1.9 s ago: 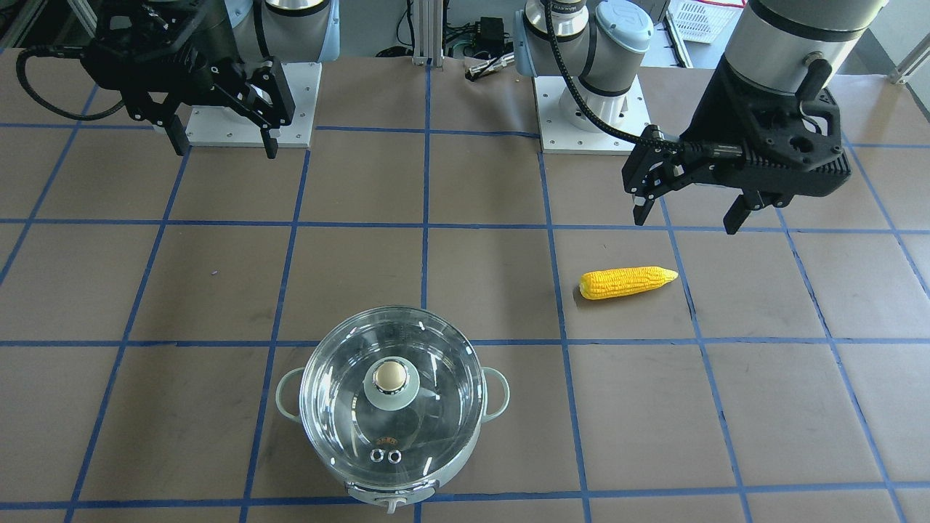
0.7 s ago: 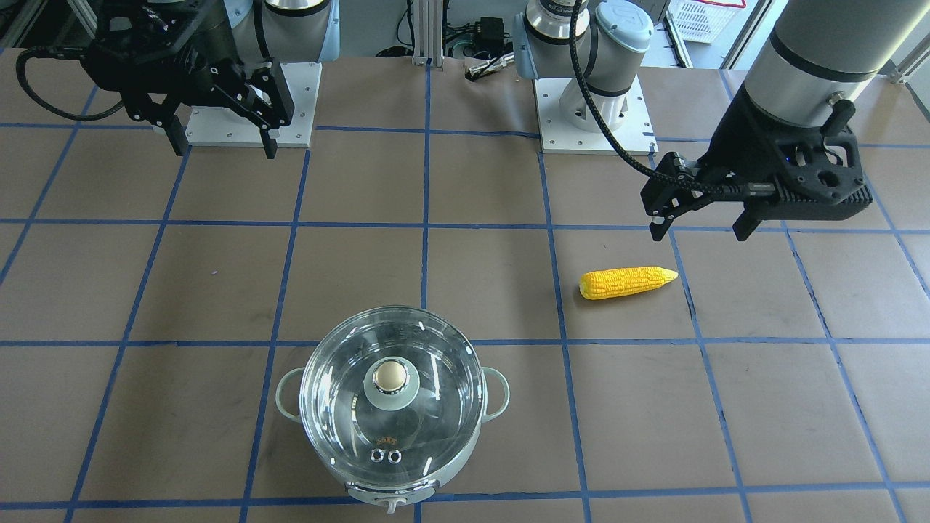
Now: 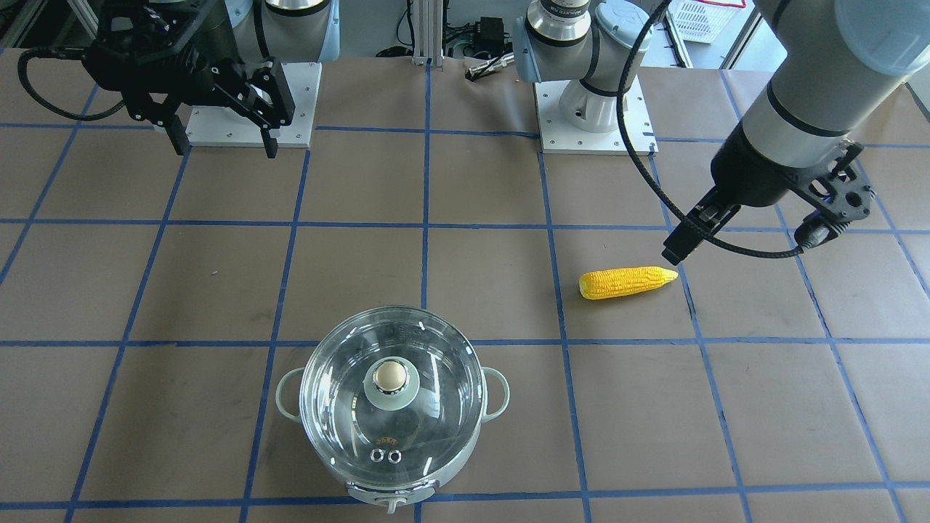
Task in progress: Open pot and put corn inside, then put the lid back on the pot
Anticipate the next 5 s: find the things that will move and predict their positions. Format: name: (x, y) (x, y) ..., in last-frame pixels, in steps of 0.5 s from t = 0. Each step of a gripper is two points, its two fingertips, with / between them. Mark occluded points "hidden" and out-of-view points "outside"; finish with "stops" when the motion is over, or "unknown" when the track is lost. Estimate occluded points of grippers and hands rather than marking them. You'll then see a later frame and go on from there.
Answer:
robot's left gripper: (712, 220)/(670, 258) (716, 213)/(702, 266) (709, 203)/(715, 260) (691, 212)/(700, 267) (672, 206)/(679, 259) (653, 213)/(664, 264) (637, 233)/(648, 281) (629, 252)/(642, 299) (619, 253)/(631, 298) stops
robot's right gripper: (271, 159)/(188, 155) (270, 159)/(187, 155) (271, 159)/(188, 155) (271, 159)/(189, 155) (273, 160)/(190, 157) (282, 224)/(197, 223) (370, 362)/(294, 360) (419, 411)/(348, 406) (422, 407)/(355, 402) (417, 400)/(360, 395) (406, 397)/(370, 394)

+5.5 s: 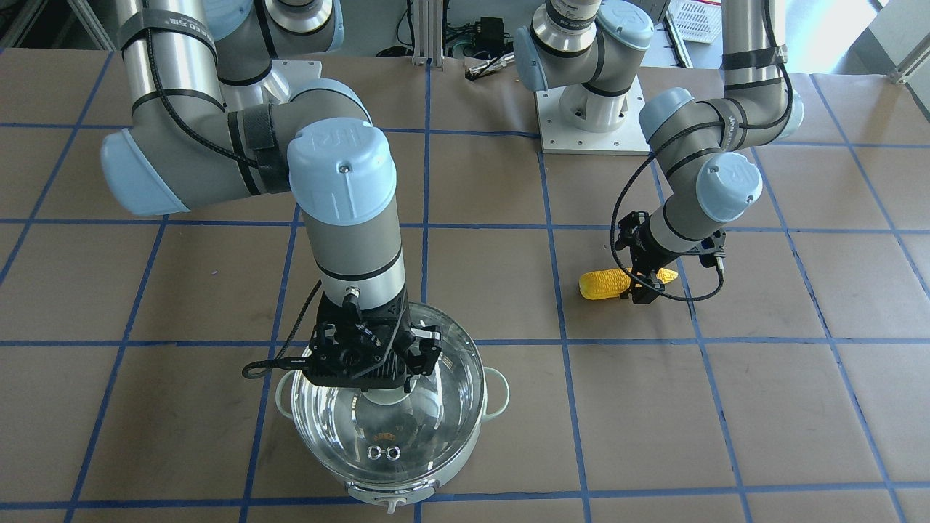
glass pot lid with knob: (388, 391) (321, 322) (263, 214) (257, 190) stops
yellow corn cob: (626, 282) (625, 276) (641, 281) (688, 290) (653, 324) (599, 357) (522, 364) (446, 371) (388, 379) (389, 392) (390, 405)
robot's left gripper: (616, 251)/(625, 295) (617, 260)/(624, 293) (628, 273)/(632, 288) (689, 283)/(696, 302) (671, 288)/(680, 308) (587, 353)/(596, 377) (462, 371)/(466, 395) (397, 370)/(398, 392) (384, 370)/(384, 392) (385, 372)/(385, 395) (386, 345)/(385, 408)
robot's right gripper: (404, 391)/(366, 390) (337, 312)/(294, 313) (271, 196)/(228, 194) (271, 181)/(229, 180) stops

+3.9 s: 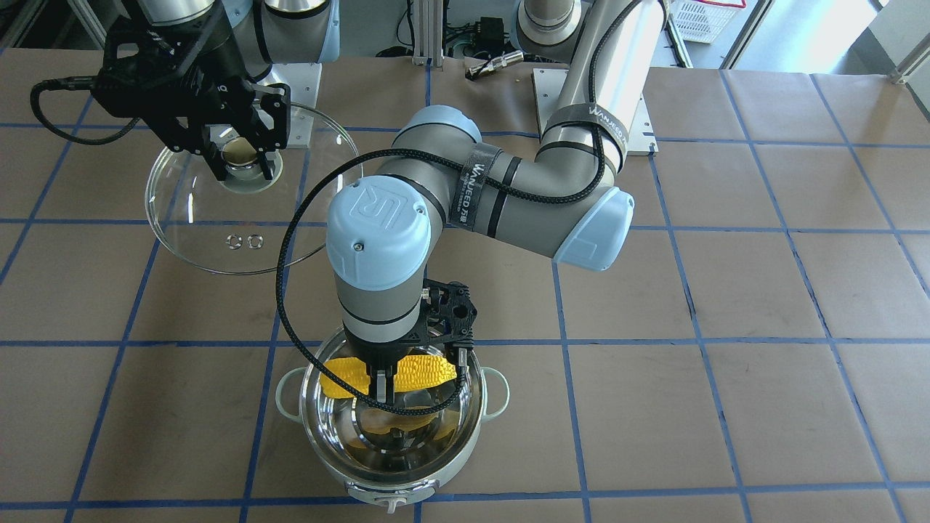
glass pot lid with knob: (253, 189) (253, 189) (253, 189) (255, 195) (275, 258) (298, 317) (338, 346) (377, 376) (389, 387) stops
yellow corn cob: (388, 376) (389, 389) (390, 402) (391, 414) stops
robot's left gripper: (385, 369)/(385, 390) (385, 372)/(384, 395) (385, 351)/(384, 406) (404, 318)/(404, 387) (555, 295)/(571, 370) (678, 213)/(681, 282) (693, 135)/(674, 193) (693, 173)/(669, 233) (716, 158)/(669, 204) (733, 119)/(662, 144) (732, 139)/(658, 158)
robot's right gripper: (269, 180)/(227, 180) (269, 180)/(227, 180) (269, 179)/(227, 180) (269, 180)/(226, 180) (263, 209)/(218, 209) (331, 322)/(287, 322) (405, 377)/(365, 376) (407, 384)/(368, 383) (403, 384)/(366, 384) stops

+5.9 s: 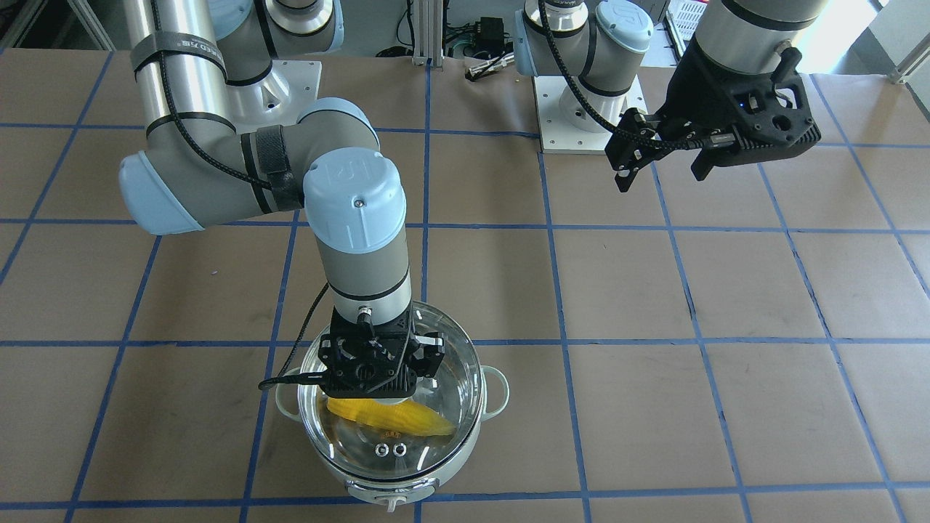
robot's left gripper: (692, 176)/(623, 188) (688, 179)/(618, 185) (685, 185)/(614, 187) (685, 200)/(613, 200) (686, 205)/(614, 205) stops
robot's right gripper: (407, 392)/(370, 392) (407, 396)/(370, 397) (407, 399)/(370, 399) (408, 401)/(371, 402) (407, 400)/(370, 401) (409, 399)/(372, 399) (406, 398)/(369, 398) (406, 396)/(370, 396) (408, 394)/(371, 394) (406, 396)/(368, 396) (413, 390)/(342, 390)

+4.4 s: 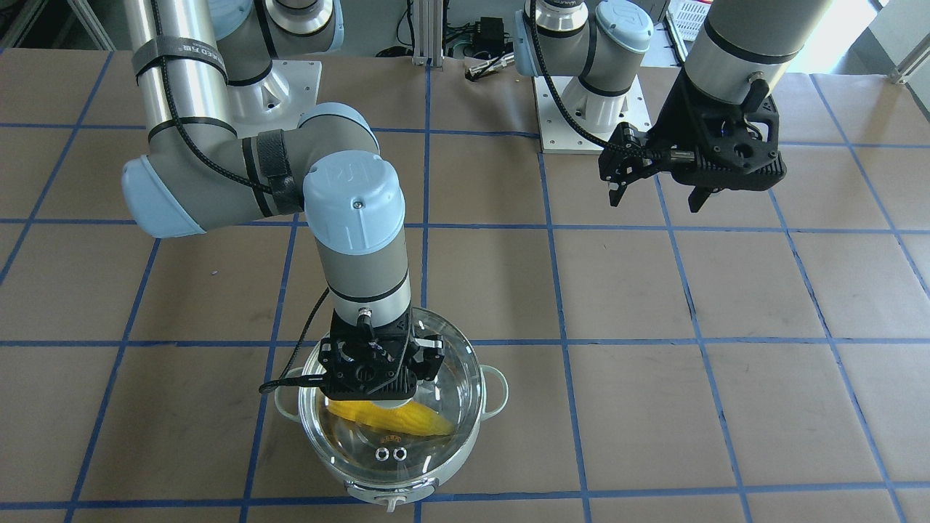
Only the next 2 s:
robot's right gripper: (406, 395)/(370, 395) (417, 392)/(347, 393) (364, 355)/(285, 354) (269, 193)/(188, 189) (266, 169)/(186, 165)

